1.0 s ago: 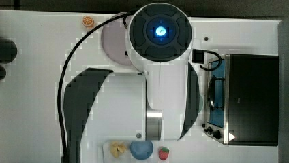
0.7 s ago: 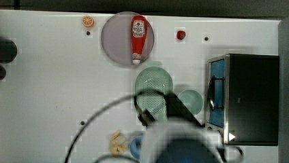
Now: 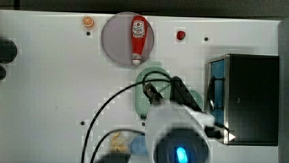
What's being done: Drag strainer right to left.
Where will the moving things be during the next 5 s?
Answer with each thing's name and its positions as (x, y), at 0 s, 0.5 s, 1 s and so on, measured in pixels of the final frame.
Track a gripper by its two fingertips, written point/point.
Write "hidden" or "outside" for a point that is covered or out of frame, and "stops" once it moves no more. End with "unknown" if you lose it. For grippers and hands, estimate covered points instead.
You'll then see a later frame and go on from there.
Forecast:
green oval strainer: (154, 95) (154, 95) (154, 95) (153, 95) (146, 95) (137, 94) (125, 93) (115, 95) (104, 96) (92, 95) (80, 95)
gripper: (168, 117)/(152, 93) (157, 122)/(150, 103) (154, 104)/(152, 85) (146, 109)/(146, 92) (132, 109)/(131, 91) (124, 108)/(123, 90) (111, 104)/(111, 86) (101, 108)/(100, 89) (89, 106)/(89, 87) (76, 105)/(76, 87) (66, 106)/(67, 89)

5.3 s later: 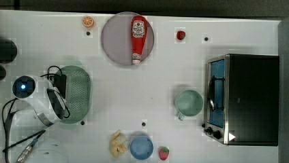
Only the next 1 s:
gripper: (58, 103)/(60, 84) (58, 109)/(59, 91) (64, 112)/(61, 92)

